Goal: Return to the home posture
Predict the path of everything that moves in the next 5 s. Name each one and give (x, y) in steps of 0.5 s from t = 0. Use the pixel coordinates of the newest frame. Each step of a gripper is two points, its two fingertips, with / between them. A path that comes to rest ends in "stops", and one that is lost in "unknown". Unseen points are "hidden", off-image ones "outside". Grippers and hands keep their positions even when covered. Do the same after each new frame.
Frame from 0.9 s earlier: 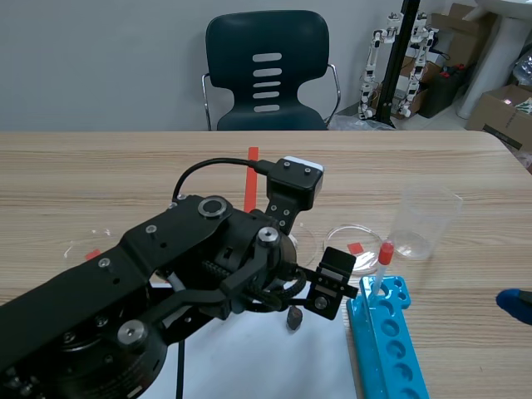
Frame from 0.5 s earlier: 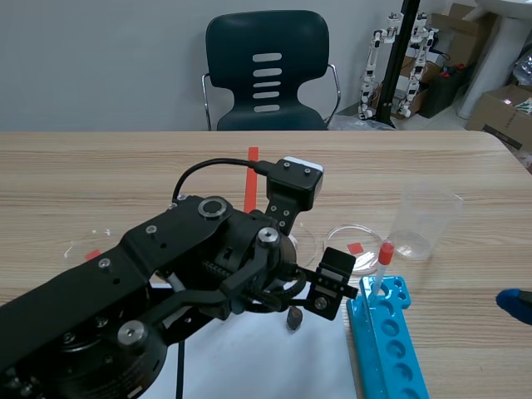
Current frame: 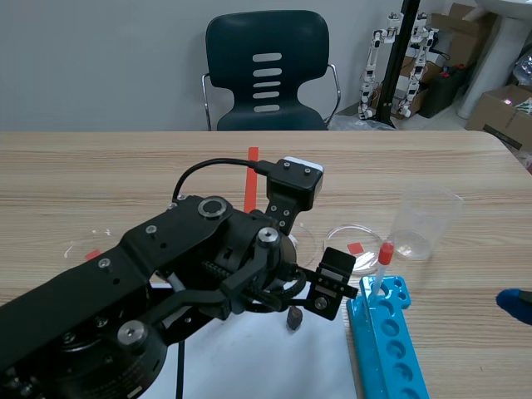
robot's left gripper: (264, 254)/(318, 273) (246, 217)/(302, 238) (117, 234)/(175, 257) (32, 272)/(103, 307) outside/(68, 327) outside/(66, 320) stops

